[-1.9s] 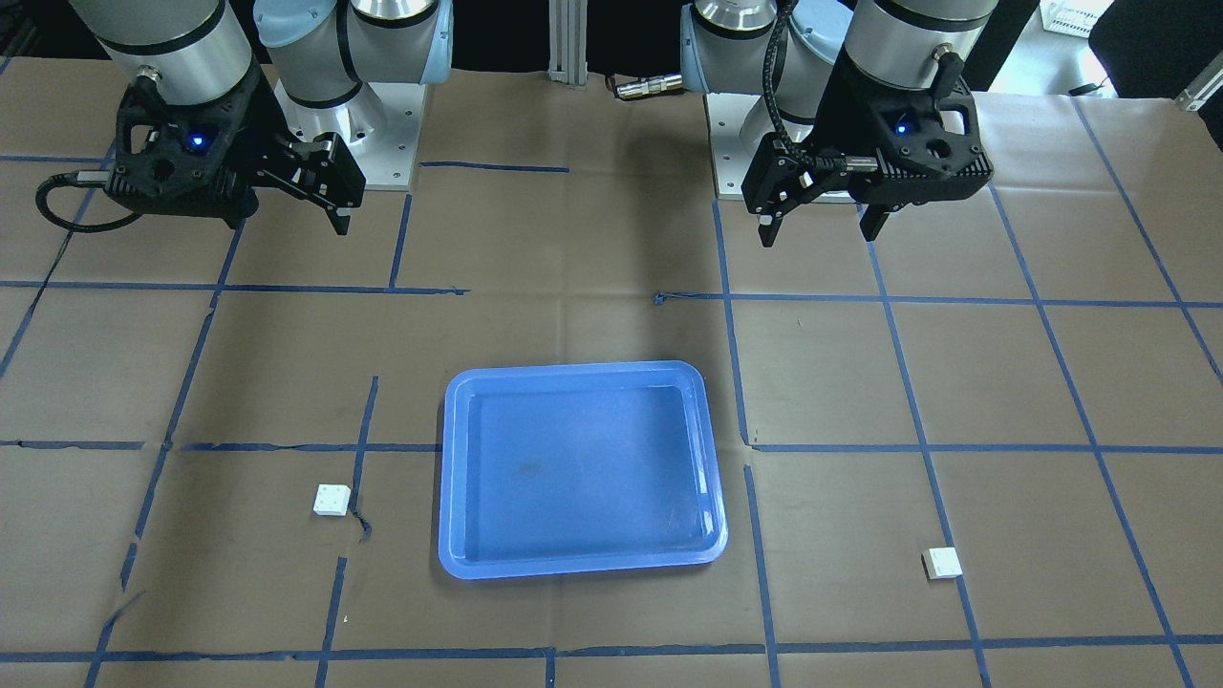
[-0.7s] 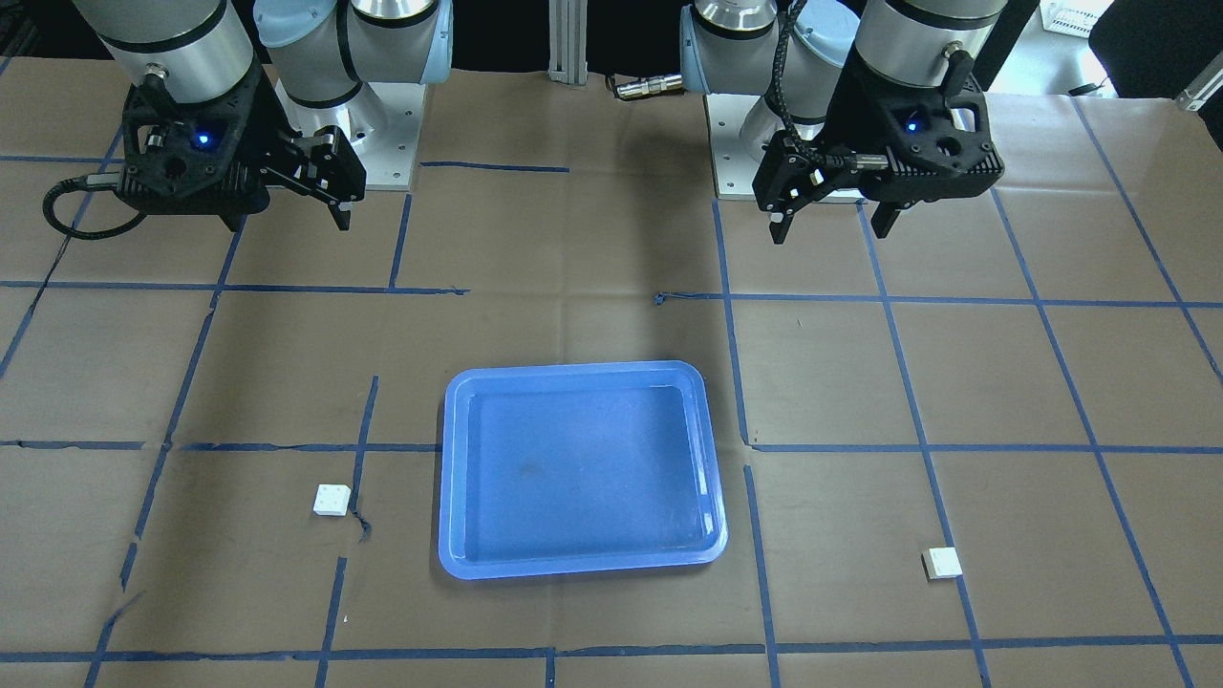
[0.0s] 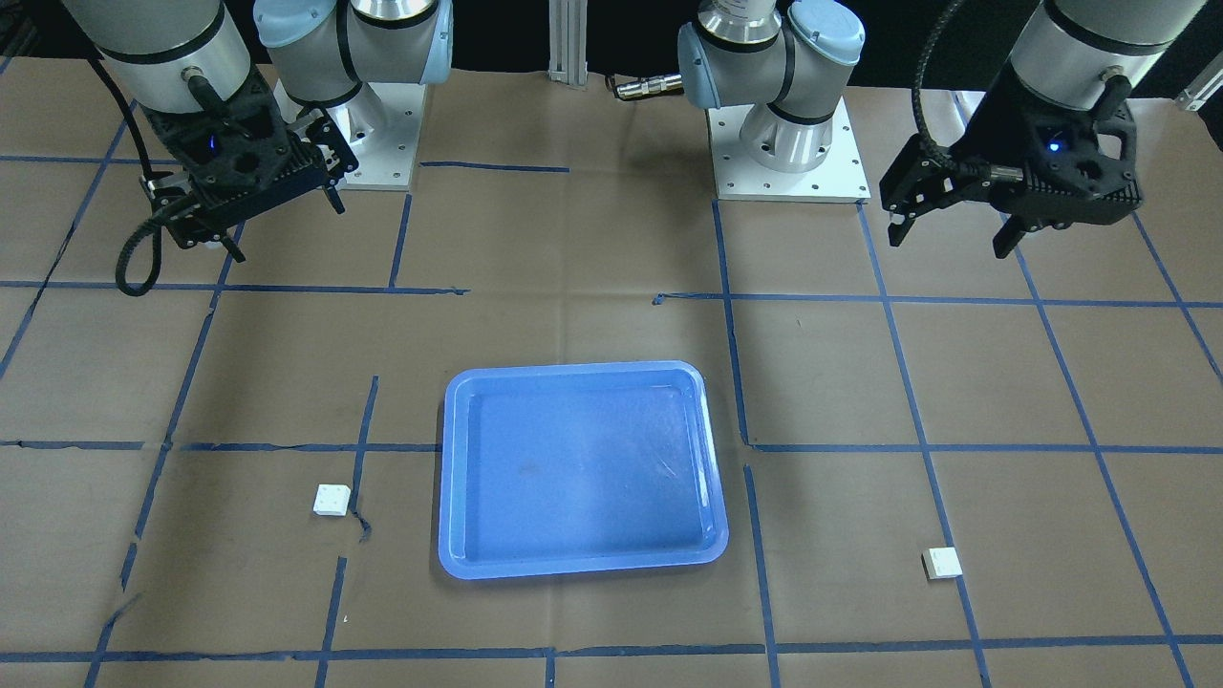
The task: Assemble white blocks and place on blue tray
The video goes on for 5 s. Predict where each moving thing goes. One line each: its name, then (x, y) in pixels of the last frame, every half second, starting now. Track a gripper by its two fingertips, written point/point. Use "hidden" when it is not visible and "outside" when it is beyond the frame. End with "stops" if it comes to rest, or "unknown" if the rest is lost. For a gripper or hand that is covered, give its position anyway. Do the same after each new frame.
white block: (333, 501) (333, 501) (333, 501) (333, 501) (333, 501) (333, 501) (333, 501) (333, 501) (333, 501) (316, 503) (298, 505)
white block: (942, 562) (942, 562) (942, 562) (942, 562) (942, 562) (942, 562) (894, 555) (815, 545) (737, 534) (679, 502) (623, 468)
robot's left gripper: (988, 254)/(893, 241) (1023, 334)/(941, 293) (1012, 478)/(954, 415) (987, 561)/(950, 491) (972, 572)/(941, 502) (959, 586)/(932, 517) (947, 584)/(931, 542) (929, 580)/(919, 552) (757, 554)/(752, 525) (601, 491)/(601, 465) (595, 470)/(595, 445)
robot's right gripper: (335, 212)/(244, 255) (298, 246)/(248, 322) (242, 307)/(227, 389) (271, 378)/(260, 460) (299, 433)/(285, 506) (318, 453)/(303, 522) (324, 459)/(310, 527) (328, 461)/(315, 527) (333, 473)/(322, 524) (330, 493)/(324, 520) (303, 507)/(296, 535)

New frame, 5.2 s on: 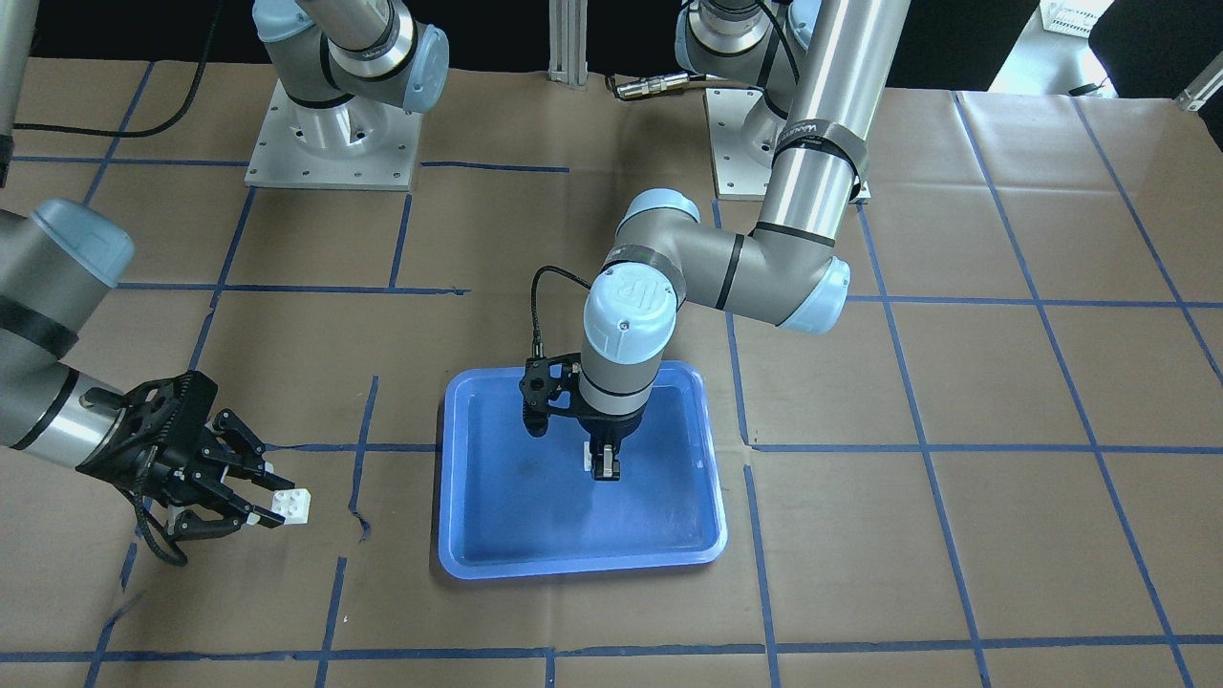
white block: (290, 506) (340, 482) (390, 457) (440, 433) (488, 441) (536, 451) (560, 454) (568, 453) stops
robot's left gripper: (597, 467)/(596, 443) (599, 467)/(598, 435) (613, 466)/(611, 409) (675, 383)/(660, 321) (770, 264)/(722, 208) (823, 230)/(741, 201) (844, 212)/(752, 205) (862, 213)/(771, 210) stops
robot's right gripper: (291, 492)/(283, 521) (314, 434)/(306, 462) (364, 418)/(358, 445) (438, 421)/(432, 448) (518, 429)/(514, 454) (549, 439)/(547, 464) (559, 445)/(558, 469) (566, 443)/(565, 466) stops

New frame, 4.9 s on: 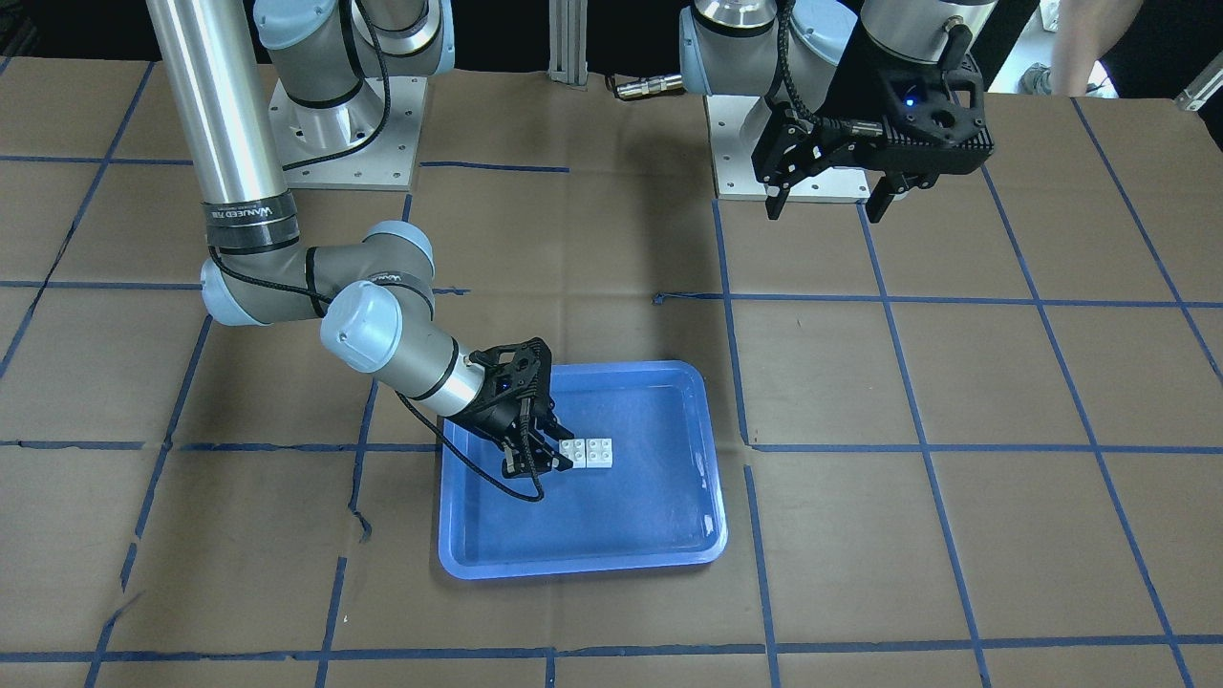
robot's right gripper: (570, 442)/(569, 465) (570, 442)/(569, 466) (570, 441)/(569, 467) (570, 439)/(568, 469) (562, 443)/(555, 492) (511, 427)/(486, 496) (432, 381)/(377, 447) (375, 341)/(293, 385) (319, 293)/(223, 310) (316, 237)/(218, 234) (344, 232)/(246, 228)

